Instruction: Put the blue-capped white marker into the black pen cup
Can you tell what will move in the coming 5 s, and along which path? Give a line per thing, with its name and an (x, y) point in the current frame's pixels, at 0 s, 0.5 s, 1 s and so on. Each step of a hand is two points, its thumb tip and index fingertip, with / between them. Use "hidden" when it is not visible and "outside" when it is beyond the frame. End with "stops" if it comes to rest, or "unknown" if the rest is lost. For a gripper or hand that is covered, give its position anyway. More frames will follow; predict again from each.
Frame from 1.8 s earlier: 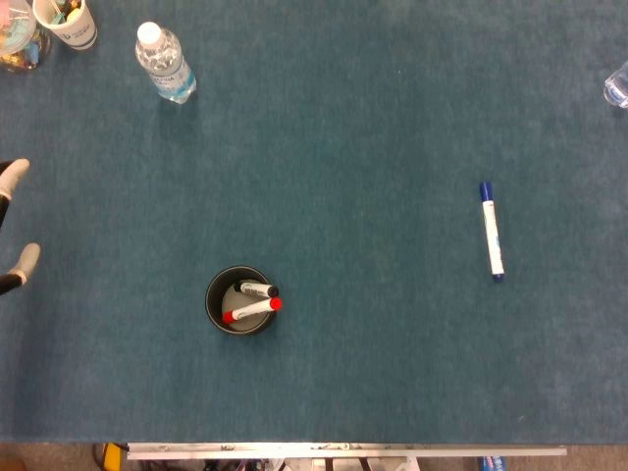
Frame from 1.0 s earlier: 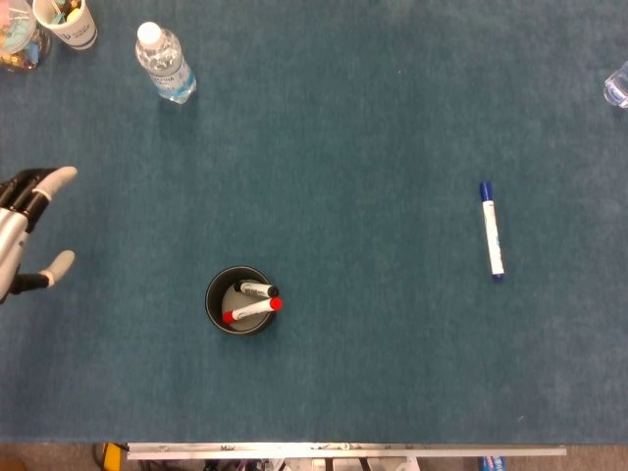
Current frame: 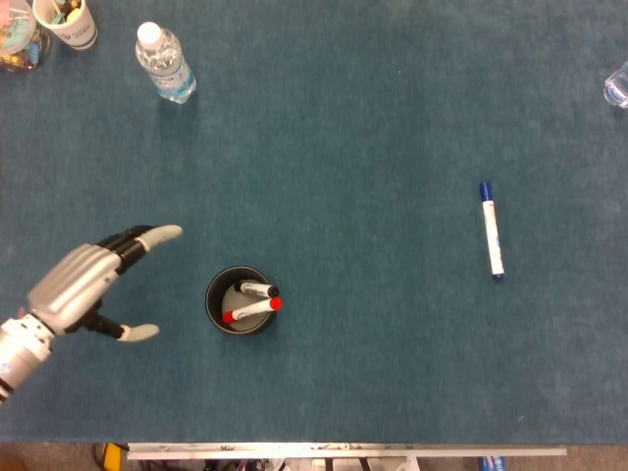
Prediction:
black pen cup: (240, 300) (240, 300) (240, 300) (240, 300) (237, 301) (224, 273) (205, 241) (198, 230) (201, 235) stops
red-capped white marker: (252, 310) (252, 310) (252, 310) (252, 310) (249, 310) (237, 281) (217, 252) (210, 245) (213, 250) stops
black-capped white marker: (256, 289) (256, 289) (256, 289) (256, 290) (253, 291) (240, 262) (222, 235) (214, 231) (217, 237) stops
left robot hand: (157, 329)/(181, 230) (191, 337)/(220, 242) (216, 343)/(247, 250) (230, 345)/(260, 258) (234, 339)/(260, 269) (223, 310)/(245, 239) (208, 279)/(225, 205) (203, 269)/(218, 194) (206, 274)/(221, 199) stops
right robot hand: outside outside outside outside outside (626, 221)/(617, 167) (586, 241)/(566, 202) (535, 253)/(515, 233) (508, 252)/(486, 244) (504, 249)/(480, 246) (502, 247)/(480, 245)

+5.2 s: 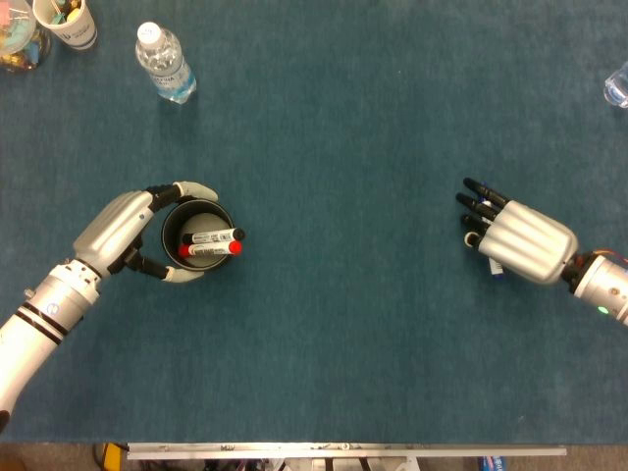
black pen cup: (198, 235) (197, 235) (209, 232) (243, 230) (270, 231) (285, 229) (286, 228) (281, 228) (269, 225) (253, 223) (243, 227)
blue-capped white marker: (492, 232) (498, 231) (469, 204) (394, 194) (333, 204) (305, 221) (304, 223) (295, 221) (281, 216) (263, 210) (250, 207)
red-capped white marker: (210, 249) (210, 249) (221, 246) (252, 245) (277, 247) (292, 246) (292, 244) (288, 245) (277, 240) (262, 237) (251, 239)
black-capped white marker: (213, 236) (213, 236) (225, 234) (257, 232) (283, 234) (299, 233) (299, 231) (291, 234) (278, 229) (263, 227) (254, 229)
left robot hand: (202, 274)/(217, 199) (202, 274)/(216, 199) (212, 271)/(229, 196) (243, 269)/(264, 195) (267, 270)/(291, 195) (281, 268)/(305, 194) (282, 266)/(306, 192) (278, 267)/(300, 192) (267, 261)/(284, 188) (251, 256)/(265, 173) (220, 250)/(232, 146)
right robot hand: (498, 246)/(477, 245) (496, 243)/(481, 243) (467, 229)/(461, 216) (400, 216)/(392, 198) (343, 224)/(334, 202) (317, 238)/(306, 217) (321, 232)/(303, 204) (346, 203)/(313, 134) (392, 182)/(363, 112) (415, 175)/(388, 105) (461, 166)/(436, 94)

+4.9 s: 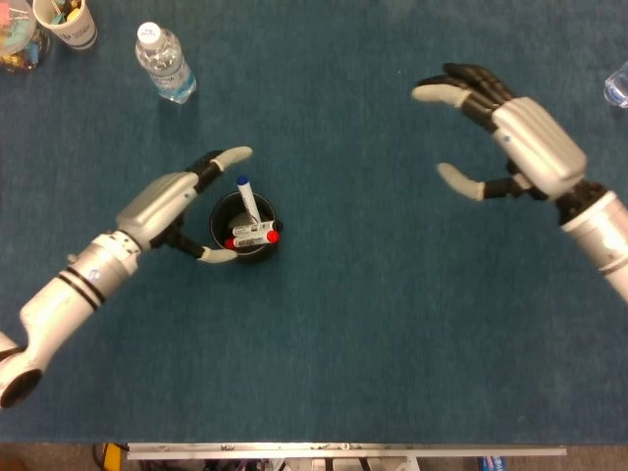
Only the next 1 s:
left robot hand: (235, 255)/(250, 151) (158, 228)/(158, 127) (66, 220)/(48, 127)
right robot hand: (440, 167)/(413, 94) (545, 163)/(525, 93) outside

